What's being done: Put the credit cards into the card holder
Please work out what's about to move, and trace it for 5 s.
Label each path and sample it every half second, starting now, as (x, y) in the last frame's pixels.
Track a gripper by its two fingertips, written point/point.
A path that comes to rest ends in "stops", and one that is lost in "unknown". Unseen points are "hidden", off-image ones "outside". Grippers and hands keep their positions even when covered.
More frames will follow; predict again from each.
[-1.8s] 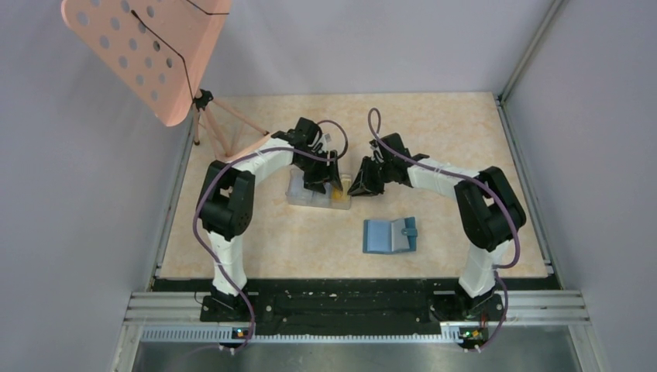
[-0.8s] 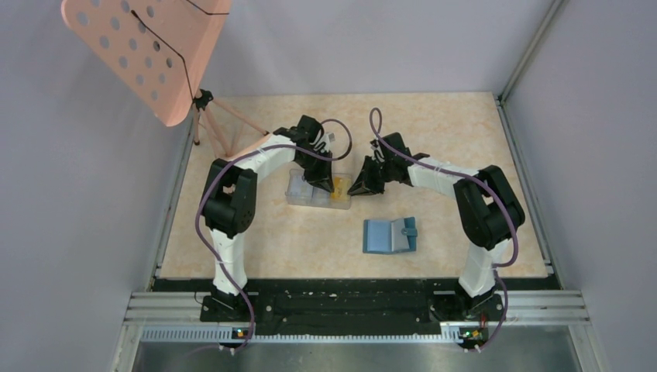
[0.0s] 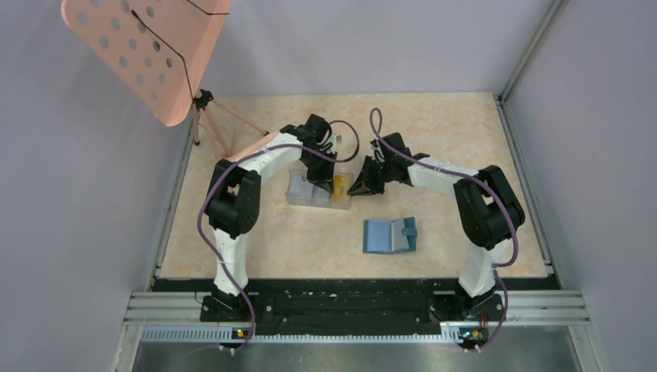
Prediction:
gold credit card: (340, 188) (340, 188) (340, 188) (340, 187) (337, 174) (340, 170) (345, 186) (348, 195) (357, 204) (380, 220) (399, 227)
robot's left gripper: (333, 192)/(333, 192) (333, 192)/(333, 192) (334, 191)/(336, 191) (340, 190)/(343, 189) (337, 184)/(337, 184) (333, 167)/(333, 167) (342, 193)/(342, 193) (345, 201)/(345, 201) (340, 208)/(345, 207) (352, 231)/(361, 230) (354, 235)/(359, 234)
robot's right gripper: (350, 193)/(350, 193) (350, 193)/(350, 193) (350, 193)/(350, 193) (350, 193)/(350, 194) (349, 189)/(355, 192) (354, 172)/(368, 177) (359, 197)/(362, 200) (350, 199)/(350, 199) (354, 204)/(354, 204) (384, 223)/(384, 223) (402, 229)/(402, 229)

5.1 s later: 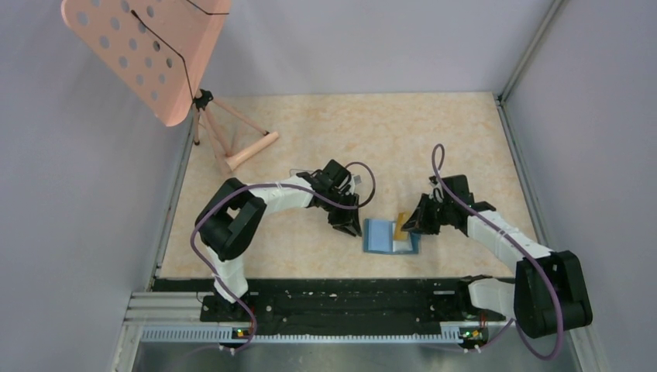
gold credit card: (402, 227) (395, 231) (398, 234) (394, 237) (390, 239) (391, 239) (395, 235) (393, 235) (393, 239) (391, 241) (383, 240)
robot's right gripper: (403, 228)/(403, 228) (396, 231)/(396, 231) (402, 234)/(402, 234) (395, 237)/(395, 237) (391, 241)/(391, 241) (389, 241)/(390, 241) (398, 237)/(398, 237) (394, 236)/(394, 236) (393, 242)/(393, 242) (393, 244)/(393, 244) (385, 243)/(385, 243)

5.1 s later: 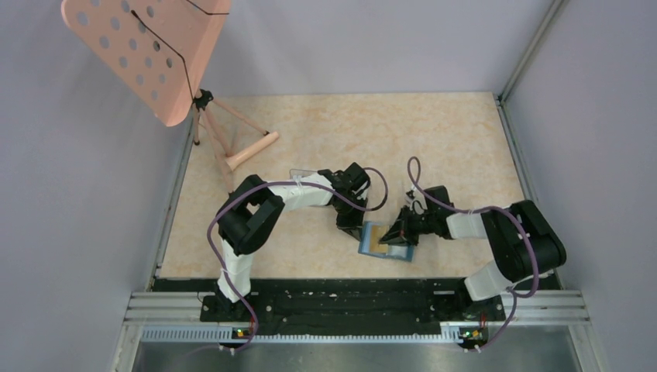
robot's left gripper: (361, 240)/(361, 240) (354, 242)/(354, 242) (354, 242)/(354, 242) (355, 243)/(355, 243) (336, 205)/(357, 210) (321, 189)/(334, 184) (323, 187)/(332, 183) (329, 190)/(333, 189) (334, 190)/(335, 190) (335, 190)/(337, 190) (339, 187)/(341, 187)
robot's right gripper: (380, 241)/(380, 241) (371, 232)/(378, 235) (375, 232)/(384, 235) (374, 235)/(378, 236) (369, 218)/(383, 221) (353, 198)/(367, 202) (344, 187)/(357, 190) (348, 190)/(354, 191) stops

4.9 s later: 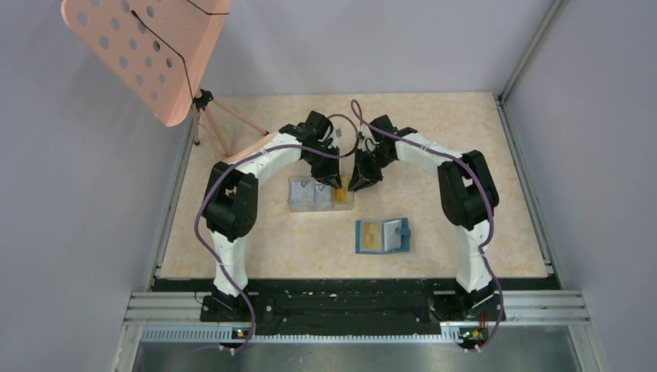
gold credit card: (342, 190) (341, 184) (340, 180) (345, 197) (357, 200) (363, 202) (363, 204) (359, 210) (365, 210) (380, 228) (387, 236)
robot's left gripper: (339, 187)/(341, 187) (341, 187)/(341, 187) (337, 177)/(337, 177) (340, 199)/(340, 199) (351, 199)/(351, 199) (354, 199)/(354, 199) (355, 204)/(355, 204) (352, 210)/(352, 210) (357, 209)/(358, 209) (358, 227)/(363, 225) (360, 232)/(365, 231)
robot's right gripper: (350, 191)/(352, 191) (351, 191)/(354, 191) (345, 176)/(360, 178) (362, 180)/(371, 184) (362, 190)/(363, 193) (363, 200)/(363, 201) (366, 205)/(369, 208) (366, 211)/(370, 215) (366, 209)/(366, 209) (382, 226)/(382, 226) (389, 235)/(390, 235)

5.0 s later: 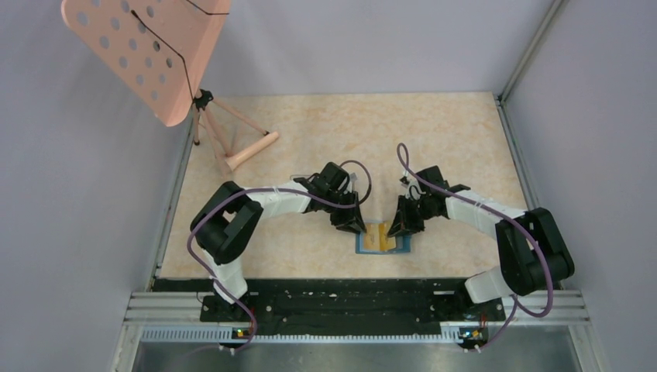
robot's left gripper: (360, 232)/(366, 231) (364, 232)/(372, 231) (358, 235)/(368, 236) (364, 235)/(368, 235) (363, 234)/(375, 238) (360, 235)/(373, 240) (363, 238)/(373, 242) (365, 238)/(369, 240) (372, 234)/(379, 237) (376, 236)/(376, 236) (368, 232)/(368, 232)
robot's right gripper: (390, 235)/(390, 235) (390, 236)/(390, 236) (393, 236)/(394, 236) (392, 236)/(392, 236) (392, 236)/(392, 236) (392, 237)/(392, 237) (391, 237)/(391, 237) (391, 237)/(391, 237) (392, 237)/(392, 237) (392, 237)/(392, 237) (391, 222)/(391, 222)

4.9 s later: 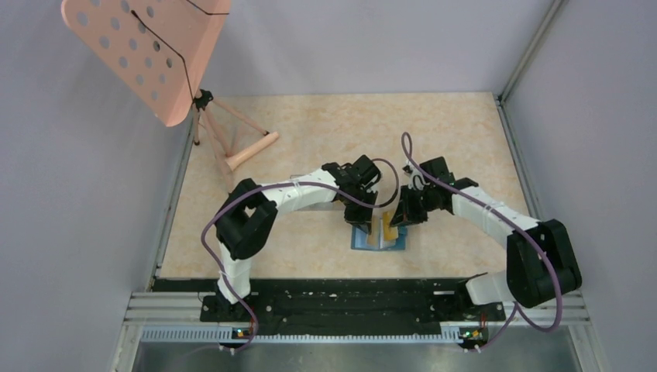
gold credit card: (390, 226) (397, 212) (407, 208) (396, 211) (384, 230) (386, 230) (385, 232) (382, 234) (382, 232) (381, 231) (380, 226)
robot's left gripper: (370, 232)/(370, 232) (374, 227)/(384, 228) (385, 236)/(397, 235) (361, 227)/(374, 226) (346, 238)/(355, 237) (356, 244)/(357, 243) stops
robot's right gripper: (391, 224)/(392, 224) (400, 210)/(400, 210) (410, 207)/(410, 207) (397, 210)/(397, 210) (385, 228)/(385, 228) (388, 228)/(388, 228) (386, 231)/(386, 231) (383, 234)/(383, 234) (383, 232)/(383, 232) (383, 230)/(383, 230) (381, 225)/(381, 225)

